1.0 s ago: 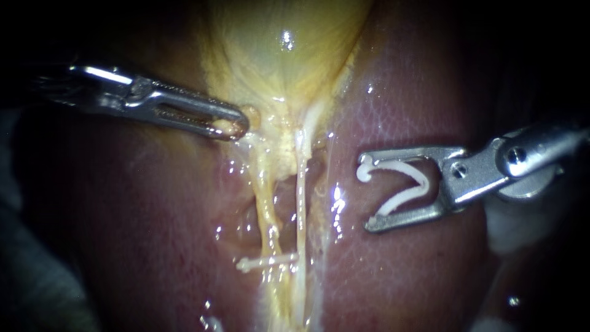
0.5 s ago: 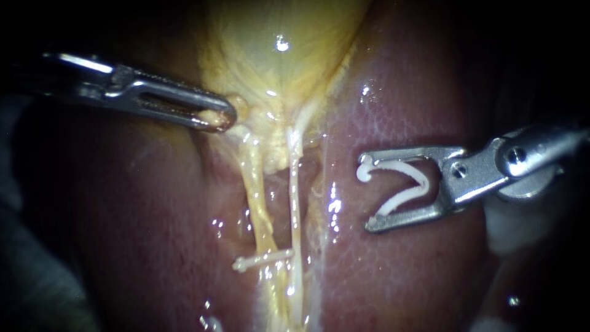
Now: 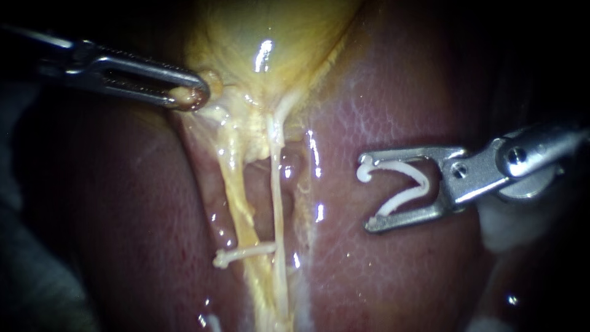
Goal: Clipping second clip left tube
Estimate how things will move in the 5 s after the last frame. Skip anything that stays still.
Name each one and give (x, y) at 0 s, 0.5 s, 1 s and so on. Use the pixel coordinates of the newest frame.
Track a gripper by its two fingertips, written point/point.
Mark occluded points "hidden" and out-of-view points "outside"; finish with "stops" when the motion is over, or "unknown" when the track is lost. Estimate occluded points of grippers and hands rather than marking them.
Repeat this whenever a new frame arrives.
white surgical clip: (393, 188) (367, 202) (310, 228) (296, 230) (292, 227) (279, 227) (252, 233) (243, 240) (237, 248) (230, 256) (226, 257)
cream surgical clip: (245, 254) (245, 254) (245, 254) (245, 254) (244, 254) (244, 254) (244, 255) (240, 261) (236, 267) (232, 273) (231, 275)
thick yellow duct: (244, 225) (244, 225) (244, 225) (244, 225) (244, 225) (244, 225) (243, 226) (241, 229) (238, 233) (236, 236) (234, 237)
right gripper: (360, 158)/(366, 227) (334, 172)/(339, 242) (278, 204)/(281, 267) (265, 209)/(267, 265) (263, 207)/(265, 256) (253, 209)/(251, 257) (222, 218)/(224, 264) (211, 226)/(214, 273) (205, 235)/(209, 282) (198, 247)/(201, 283) (192, 256)/(195, 274)

